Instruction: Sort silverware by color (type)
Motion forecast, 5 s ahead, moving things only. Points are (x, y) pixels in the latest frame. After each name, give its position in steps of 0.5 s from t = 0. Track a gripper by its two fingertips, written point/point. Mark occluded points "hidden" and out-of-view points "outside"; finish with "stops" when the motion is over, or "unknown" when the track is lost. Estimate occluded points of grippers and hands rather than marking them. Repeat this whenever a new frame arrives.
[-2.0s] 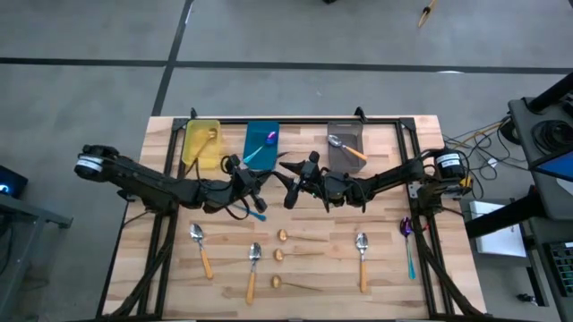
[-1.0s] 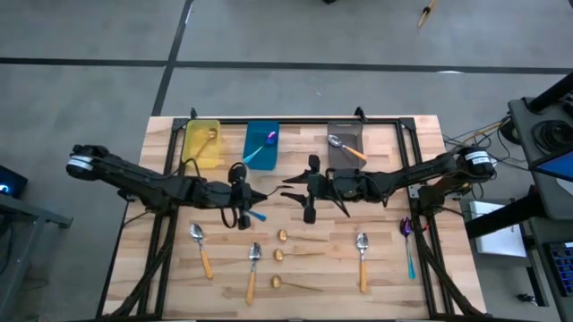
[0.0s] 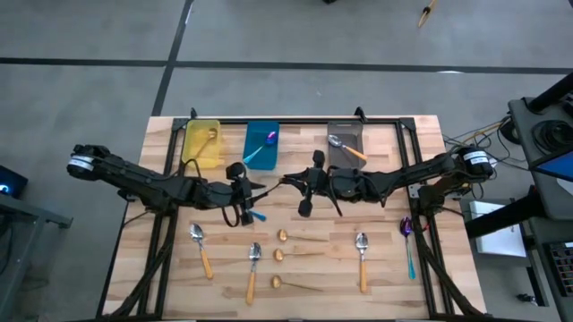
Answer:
iridescent spoon with blue handle: (269, 190) (274, 177) (276, 173) (275, 173) (275, 173) (273, 173) (262, 162) (247, 142) (248, 147) (252, 148) (255, 148)
robot's left gripper: (266, 186)/(267, 192) (273, 170)/(278, 182) (284, 167)/(289, 175) (284, 167)/(287, 172) (285, 170)/(285, 171) (284, 171)/(284, 171) (266, 156)/(266, 156) (253, 139)/(253, 139) (252, 146)/(252, 146) (256, 146)/(256, 147) (257, 147)/(258, 147)
robot's right gripper: (283, 178)/(284, 178) (292, 162)/(292, 162) (292, 163)/(292, 163) (292, 162)/(292, 162) (291, 163)/(292, 163) (291, 163)/(294, 160) (301, 156)/(308, 149) (319, 154)/(326, 146) (321, 153)/(328, 145) (323, 152)/(330, 143) (325, 150)/(332, 142)

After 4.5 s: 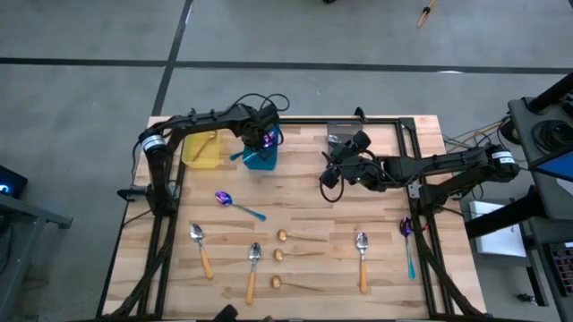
robot's left gripper: (256, 146)/(256, 147) (257, 147)/(258, 147) (260, 145)/(261, 146) (263, 152)/(264, 153) (264, 175)/(264, 176) (264, 180)/(264, 182) stops
robot's right gripper: (323, 152)/(330, 143) (325, 150)/(332, 142) (325, 150)/(332, 142) (324, 150)/(332, 142) (311, 181)/(317, 174) (312, 213)/(318, 207) (356, 238)/(364, 231) (361, 267)/(371, 263) (361, 264)/(370, 261) (364, 264)/(366, 263) (362, 255)/(363, 255)

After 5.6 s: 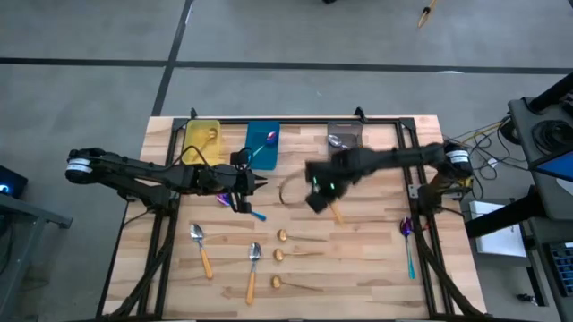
silver spoon with wooden handle: (326, 196) (323, 147) (326, 140) (340, 145) (354, 149) (348, 149) (341, 149) stops
robot's left gripper: (267, 180)/(267, 182) (269, 178)/(269, 180) (266, 169)/(266, 171) (265, 169)/(266, 171) (265, 169)/(266, 171) (265, 169)/(266, 171) (266, 169)/(266, 171) (264, 170)/(264, 172) (247, 185)/(248, 187) (230, 219)/(231, 220) (212, 257)/(214, 257)
robot's right gripper: (325, 197)/(326, 196) (322, 147)/(323, 147) (324, 141)/(325, 140) (347, 141)/(348, 140) (356, 152)/(357, 151) (354, 149)/(355, 148) (351, 149)/(355, 146) (340, 140)/(343, 138) (314, 153)/(316, 150) (316, 171)/(318, 167) (315, 173)/(316, 169)

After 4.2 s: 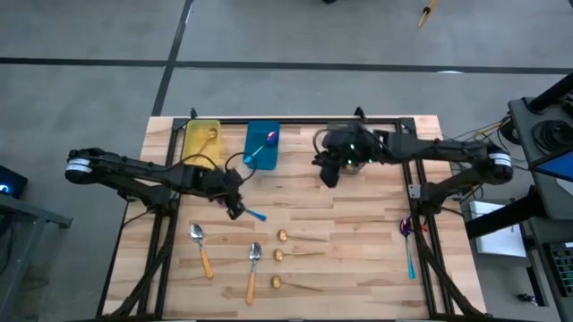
silver spoon with wooden handle: (201, 250) (201, 250) (201, 250) (201, 250) (201, 250) (203, 250) (203, 250) (217, 240) (237, 223) (263, 191) (270, 180)
robot's left gripper: (240, 197)/(241, 199) (223, 236)/(224, 237) (208, 260)/(210, 260) (207, 260)/(209, 261) (199, 256)/(208, 258) (200, 249)/(211, 251) (202, 249)/(209, 250) (207, 243)/(208, 243) (245, 214)/(245, 215) (274, 180)/(274, 180) (274, 172)/(275, 173)
robot's right gripper: (313, 162)/(315, 158) (317, 171)/(318, 168) (315, 172)/(316, 169) (315, 171)/(316, 167) (315, 169)/(316, 166) (315, 168)/(315, 166) (315, 168)/(315, 165) (314, 168)/(315, 165) (306, 164)/(306, 161) (306, 177)/(307, 175) (293, 168)/(297, 161)

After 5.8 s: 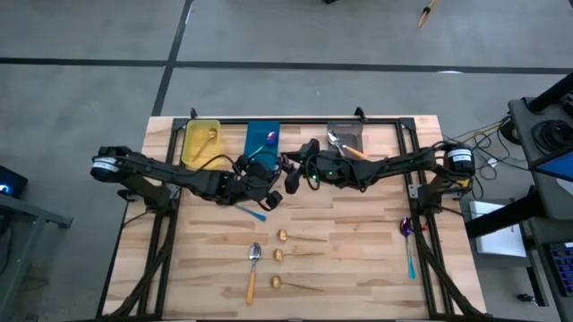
silver spoon with wooden handle: (271, 175) (275, 174) (289, 175) (301, 181) (298, 187) (298, 187) (298, 187) (298, 187) (301, 186) (310, 183) (305, 185)
robot's left gripper: (276, 172)/(276, 173) (276, 171)/(278, 173) (278, 174)/(281, 180) (295, 182)/(296, 189) (304, 182)/(304, 190) (308, 187)/(308, 191) (308, 186)/(308, 186) (307, 188)/(307, 188) (298, 180)/(299, 187) (291, 189)/(292, 198) (307, 191)/(308, 201)
robot's right gripper: (276, 160)/(281, 154) (279, 158)/(279, 158) (290, 174)/(290, 174) (300, 185)/(300, 184) (301, 192)/(301, 191) (302, 191)/(301, 190) (301, 191)/(301, 190) (300, 191)/(300, 191) (306, 188)/(306, 188) (303, 176)/(303, 176) (299, 178)/(299, 178)

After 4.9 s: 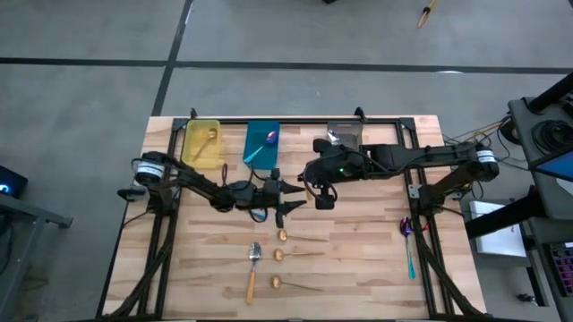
silver spoon with wooden handle: (305, 185) (305, 185) (304, 184) (302, 178) (296, 162) (296, 162) (296, 162) (300, 158) (314, 141) (331, 140) (339, 143)
robot's left gripper: (305, 191)/(307, 201) (311, 187)/(313, 195) (312, 190)/(312, 191) (309, 180)/(310, 181) (302, 165)/(303, 165) (301, 162)/(301, 163) (301, 163)/(302, 163) (299, 161)/(303, 166) (276, 151)/(283, 160) (248, 139)/(256, 148) (246, 139)/(255, 148)
robot's right gripper: (299, 178)/(299, 178) (299, 178)/(299, 177) (298, 178)/(298, 177) (296, 172)/(298, 159) (303, 164)/(307, 152) (291, 163)/(298, 153) (290, 159)/(292, 155) (294, 156)/(295, 155) (309, 137)/(310, 136) (335, 145)/(336, 144) (350, 144)/(351, 143)

